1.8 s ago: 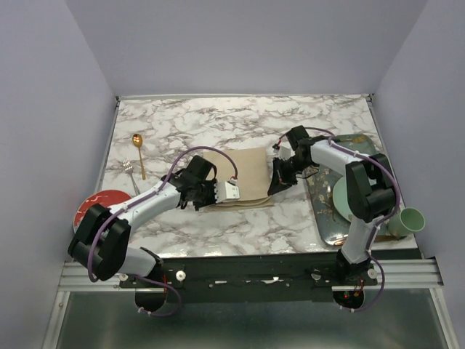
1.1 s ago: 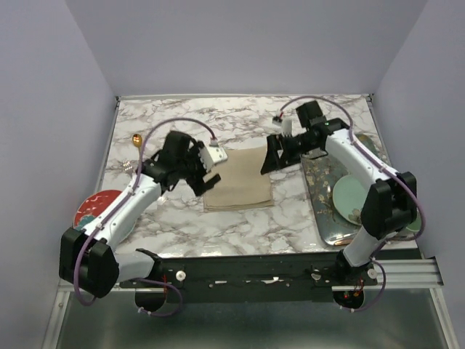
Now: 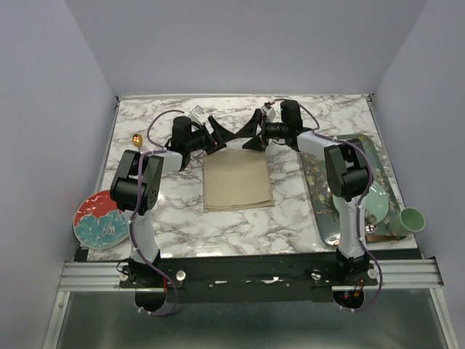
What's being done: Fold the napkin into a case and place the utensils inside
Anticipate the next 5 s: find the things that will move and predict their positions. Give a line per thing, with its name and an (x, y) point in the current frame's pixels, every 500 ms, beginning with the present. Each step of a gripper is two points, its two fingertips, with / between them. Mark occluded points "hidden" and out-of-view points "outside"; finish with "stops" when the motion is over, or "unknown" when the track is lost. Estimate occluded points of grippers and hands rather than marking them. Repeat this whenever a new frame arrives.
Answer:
robot's left gripper: (226, 143)/(235, 135) (219, 152)/(228, 142) (219, 154)/(226, 144) (218, 160)/(227, 150) (217, 166)/(225, 154) (220, 146)/(228, 137) (223, 155)/(231, 143) (216, 158)/(223, 147) (221, 165)/(228, 155) (228, 177)/(234, 165) (229, 174)/(233, 163)
robot's right gripper: (235, 137)/(242, 147) (240, 144)/(247, 157) (249, 135)/(255, 148) (240, 185)/(249, 197) (245, 192)/(254, 203) (238, 143)/(245, 149) (241, 148)/(251, 159) (250, 144)/(260, 156) (243, 153)/(247, 166) (239, 170)/(243, 183) (247, 172)/(253, 183)

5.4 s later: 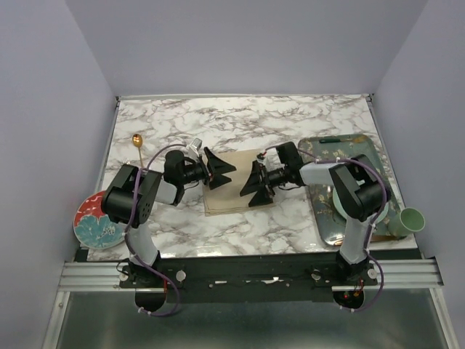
beige cloth napkin: (238, 182) (239, 180) (240, 181) (240, 181) (240, 182) (240, 182) (240, 182) (235, 186) (230, 190) stops
robot's left gripper: (231, 177)/(235, 167) (227, 190)/(232, 177) (206, 128)/(224, 134) (208, 152)/(215, 158) (201, 177)/(206, 180) (227, 148)/(237, 147) (231, 156)/(235, 148) (215, 162)/(219, 153) (205, 167)/(208, 158) (205, 172)/(207, 175) (214, 217)/(214, 219)
robot's right gripper: (241, 194)/(249, 204) (248, 191)/(256, 203) (248, 160)/(259, 161) (255, 161)/(269, 159) (255, 165)/(269, 163) (250, 163)/(260, 165) (256, 182)/(262, 183) (258, 184)/(263, 185) (251, 183)/(259, 184) (251, 170)/(256, 170) (245, 170)/(250, 170)

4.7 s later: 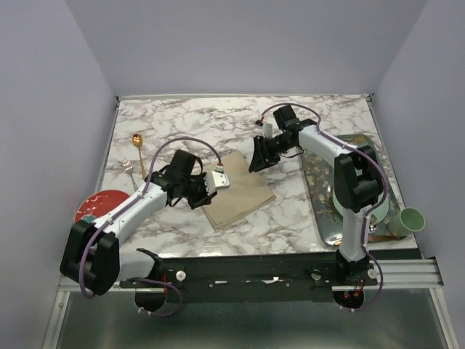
robot's left gripper: (210, 199)/(211, 202) (216, 219)/(216, 221) (219, 219)/(218, 224) (221, 222)/(220, 229) (222, 225)/(221, 229) (226, 222)/(226, 222) (231, 178)/(231, 178) (233, 162)/(233, 162) (233, 159)/(233, 159) (232, 156)/(232, 156) (230, 153)/(231, 159)
robot's right gripper: (249, 171)/(254, 171) (246, 172)/(251, 172) (245, 169)/(251, 169) (245, 160)/(252, 159) (246, 163)/(252, 163) (247, 164)/(253, 164) (252, 161)/(260, 160) (260, 162)/(269, 161) (262, 170)/(270, 170) (262, 173)/(271, 173) (263, 173)/(271, 173)

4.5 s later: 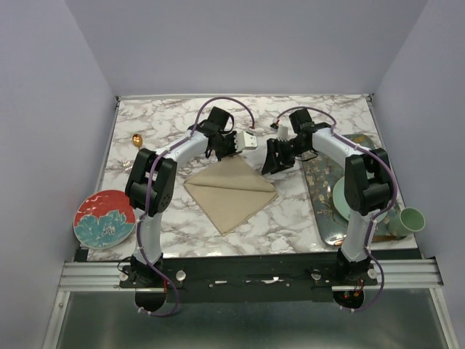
robot's left gripper: (232, 156)/(232, 156) (230, 153)/(231, 159) (203, 144)/(210, 150) (220, 169)/(224, 168) (225, 177)/(228, 173) (221, 179)/(224, 174) (234, 181)/(236, 177) (226, 184)/(229, 177) (215, 180)/(216, 172) (206, 177)/(207, 170) (213, 172)/(213, 172)
robot's right gripper: (262, 173)/(271, 173) (263, 173)/(271, 173) (263, 170)/(269, 170) (247, 171)/(252, 173) (239, 181)/(243, 184) (247, 184)/(251, 188) (239, 180)/(243, 185) (247, 188)/(251, 192) (250, 188)/(254, 193) (251, 188)/(255, 192) (233, 166)/(239, 171)

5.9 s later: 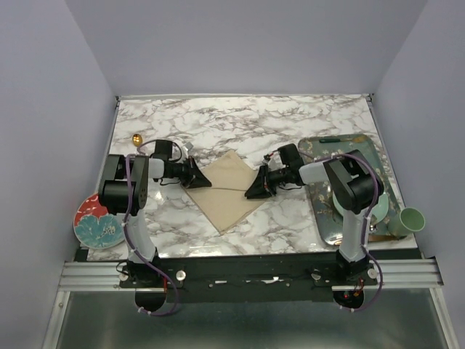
beige cloth napkin: (227, 191) (228, 191) (228, 192) (229, 194) (230, 195) (231, 196) (231, 198) (230, 199) (229, 203) stops
robot's left gripper: (211, 184)/(211, 184) (213, 171)/(216, 172) (205, 156)/(213, 161) (225, 159)/(230, 163) (231, 161)/(232, 162) (234, 163)/(237, 167) (234, 161)/(237, 165) (237, 164)/(238, 166) (240, 171)/(240, 171) stops
robot's right gripper: (245, 195)/(247, 197) (243, 159)/(246, 159) (257, 191)/(261, 191) (258, 206)/(261, 206) (256, 175)/(263, 175) (264, 184)/(269, 185) (267, 199)/(269, 200) (266, 207)/(269, 208) (264, 169)/(275, 169) (258, 168)/(268, 167) (254, 168)/(262, 166)

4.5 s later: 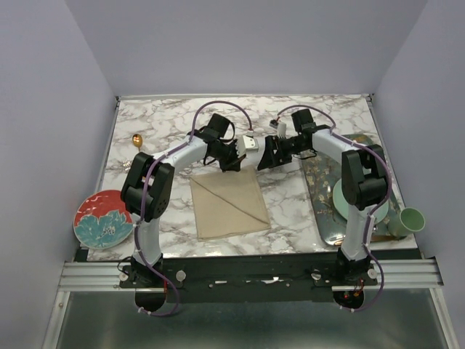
beige cloth napkin: (230, 204) (231, 204) (231, 204) (232, 204) (232, 204) (232, 205) (232, 205) (233, 205) (234, 204) (236, 201) (241, 152)
robot's left gripper: (240, 170)/(240, 170) (243, 171)/(243, 171) (244, 172)/(244, 172) (244, 172)/(244, 172) (210, 156)/(212, 165) (210, 163)/(211, 172) (204, 166)/(206, 176) (202, 168)/(202, 179) (208, 171)/(208, 179) (207, 177)/(207, 177) (207, 136)/(207, 136)
robot's right gripper: (258, 168)/(268, 167) (254, 169)/(262, 166) (249, 170)/(255, 168) (250, 171)/(250, 171) (251, 172)/(251, 172) (245, 174)/(245, 174) (245, 173)/(245, 173) (246, 174)/(246, 174) (246, 174)/(246, 174) (248, 174)/(248, 174) (259, 135)/(259, 135)

